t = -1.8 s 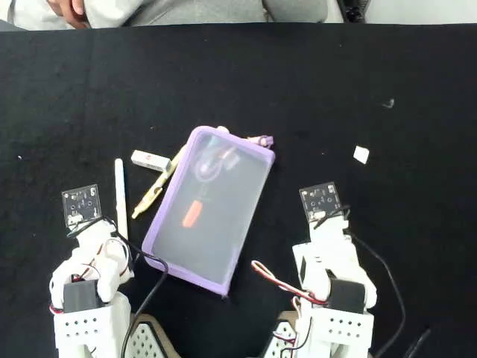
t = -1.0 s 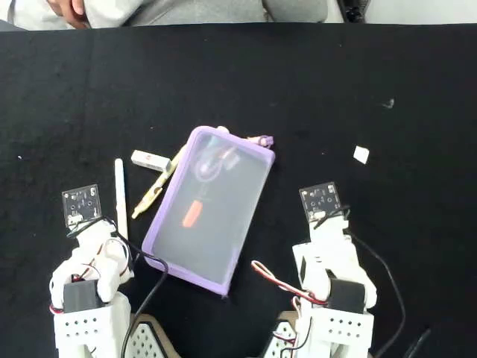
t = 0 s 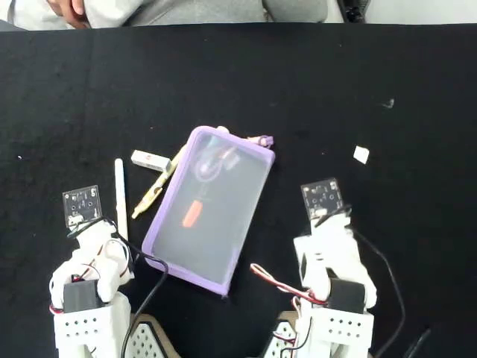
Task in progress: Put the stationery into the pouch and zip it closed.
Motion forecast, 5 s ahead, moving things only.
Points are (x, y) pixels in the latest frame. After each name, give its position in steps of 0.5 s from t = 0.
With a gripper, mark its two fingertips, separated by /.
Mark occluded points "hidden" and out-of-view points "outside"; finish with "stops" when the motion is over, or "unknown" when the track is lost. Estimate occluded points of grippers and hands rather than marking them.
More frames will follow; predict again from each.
purple mesh zipper pouch: (209, 210) (209, 210) (209, 210) (209, 210) (209, 210) (209, 210) (209, 210) (210, 210) (212, 207) (240, 181) (239, 181)
orange and black marker: (206, 186) (206, 186) (206, 186) (206, 186) (206, 186) (206, 186) (206, 186) (206, 186) (207, 185) hidden (215, 177)
left gripper: (101, 233)/(109, 233) (86, 233)/(94, 231) (49, 252)/(56, 248) (49, 252)/(56, 248) (13, 295)/(18, 289) (12, 305)/(16, 297) (10, 314)/(13, 306) (9, 319)/(12, 312) (9, 319)/(12, 312) (9, 319)/(12, 312) (10, 313)/(13, 306)
right gripper: (312, 216)/(319, 214) (316, 190)/(324, 188) (306, 150)/(315, 148) (291, 112)/(300, 110) (215, 161)/(222, 157) (177, 219)/(182, 214) (154, 261)/(157, 254) (156, 270)/(158, 263) (159, 262)/(161, 254) (187, 207)/(190, 201) (208, 163)/(212, 157)

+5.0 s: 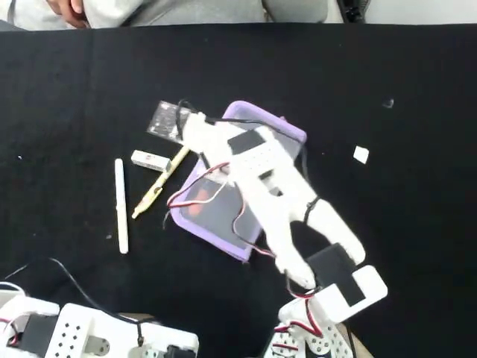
purple mesh zipper pouch: (239, 181) (239, 181) (240, 182) (243, 184) (245, 186) (290, 195) (326, 203) stops
white eraser in sleeve: (151, 160) (151, 160) (151, 160) hidden hidden hidden (174, 160) stops
yellow highlighter: (162, 181) (162, 181) (162, 181) (163, 181) (164, 182) (168, 184) (171, 186) stops
left gripper: (10, 313)/(13, 306) (11, 308)/(15, 301) (11, 308)/(15, 301) (12, 303)/(16, 296) (13, 298)/(18, 292) stops
right gripper: (208, 163)/(212, 157) (182, 169)/(186, 163) (220, 151)/(226, 145) (207, 163)/(213, 158) (194, 176)/(200, 171) (240, 176)/(247, 171) (277, 170)/(284, 165) (273, 147)/(286, 137) (271, 143)/(290, 128) (269, 140)/(292, 121) (271, 140)/(284, 130)

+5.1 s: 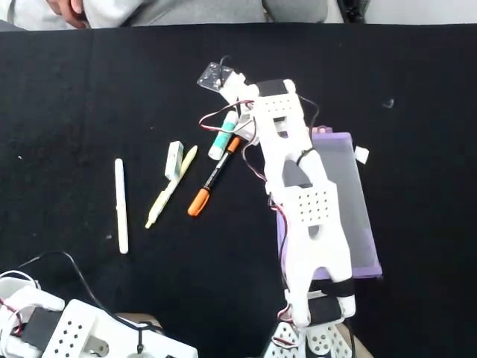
purple mesh zipper pouch: (326, 205) (326, 205) (305, 191) (284, 177) (262, 163) (250, 160) (243, 159) (233, 165) (229, 175) (228, 200) (225, 220)
left gripper: (13, 298)/(18, 292) (13, 298)/(18, 292) (10, 283)/(22, 272) (6, 268)/(27, 252) (3, 252)/(31, 232) (81, 204)/(124, 192) (155, 177)/(206, 184) (212, 190)/(263, 225) (174, 165)/(230, 187) (122, 155)/(177, 160) (80, 147)/(135, 138)
right gripper: (271, 140)/(282, 132) (276, 132)/(282, 127) (265, 100)/(272, 93) (253, 68)/(262, 60) (242, 36)/(252, 27) (226, 17)/(238, 10) (204, 3)/(217, 0) (168, 10)/(183, 5) (193, 43)/(220, 29) (206, 56)/(230, 43) (211, 64)/(233, 49)

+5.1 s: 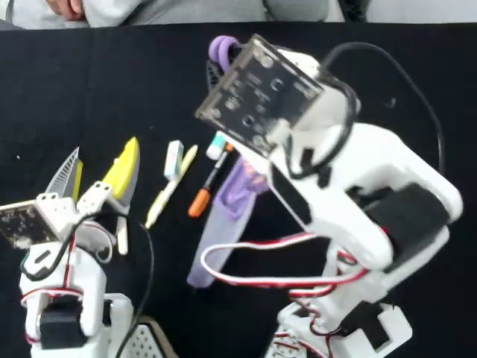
purple mesh zipper pouch: (224, 220) (198, 198) (194, 192) (196, 194) (199, 195) (204, 196) (204, 201) (205, 201) (198, 200) (183, 190) (173, 191)
left gripper: (79, 147)/(135, 137) (120, 192)/(178, 213) (148, 194)/(204, 221) (158, 178)/(202, 194) (153, 174)/(197, 185) (144, 174)/(194, 186) (140, 175)/(193, 186) (148, 175)/(196, 185) (137, 173)/(181, 183) (112, 173)/(161, 173) (118, 177)/(157, 175)
right gripper: (208, 61)/(230, 47) (196, 53)/(215, 37) (197, 48)/(217, 34) (200, 52)/(221, 39) (201, 56)/(221, 42) (201, 58)/(221, 44) (185, 75)/(204, 59) (171, 108)/(190, 91) (163, 137)/(183, 117) (168, 140)/(188, 123) (186, 138)/(206, 121)

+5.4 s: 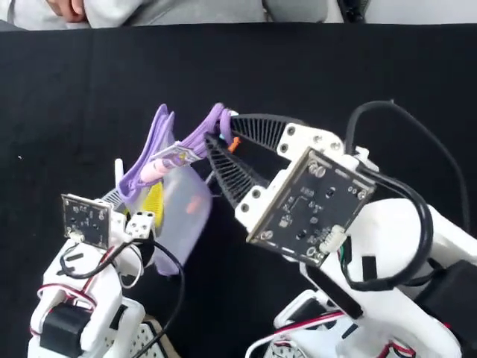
purple mesh zipper pouch: (165, 194) (150, 194) (142, 198) (145, 199) (157, 196) (155, 195) (157, 186) (179, 183) (201, 180) (206, 178) (206, 177)
left gripper: (134, 183)/(160, 180) (127, 188)/(145, 189) (127, 191)/(143, 194) (135, 192)/(150, 195) (150, 195)/(163, 202) (146, 193)/(159, 201) (150, 182)/(164, 189) (174, 177)/(187, 186) (194, 178)/(206, 189) (198, 179)/(209, 191) (199, 178)/(210, 190)
right gripper: (206, 134)/(226, 118) (222, 87)/(241, 73) (248, 41)/(264, 29) (269, 22)/(284, 10) (281, 20)/(295, 9) (294, 26)/(313, 11) (271, 44)/(325, 3) (248, 83)/(299, 24) (239, 145)/(264, 78) (243, 160)/(246, 94) (242, 153)/(237, 90)

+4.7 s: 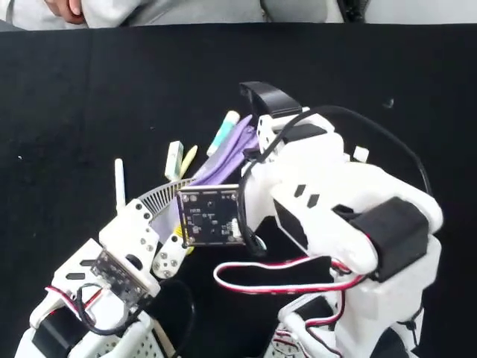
purple mesh zipper pouch: (206, 177) (205, 177) (205, 176) (204, 174) (203, 171) (208, 166) (235, 157) (263, 152) (310, 154) (326, 162) (330, 170)
left gripper: (198, 179)/(209, 191) (200, 178)/(210, 190) (202, 177)/(211, 189) (187, 171)/(204, 188) (161, 162)/(191, 187) (136, 158)/(178, 188) (116, 177)/(165, 197) (96, 164)/(141, 170) (119, 167)/(158, 173) (130, 186)/(170, 197) (130, 191)/(174, 202)
right gripper: (244, 153)/(241, 87) (240, 153)/(234, 92) (236, 153)/(226, 98) (236, 156)/(228, 113) (238, 160)/(236, 134) (243, 163)/(246, 150) (259, 155)/(263, 146) (287, 155)/(293, 146) (328, 161)/(335, 153) (340, 172)/(347, 165) (341, 180)/(348, 172)

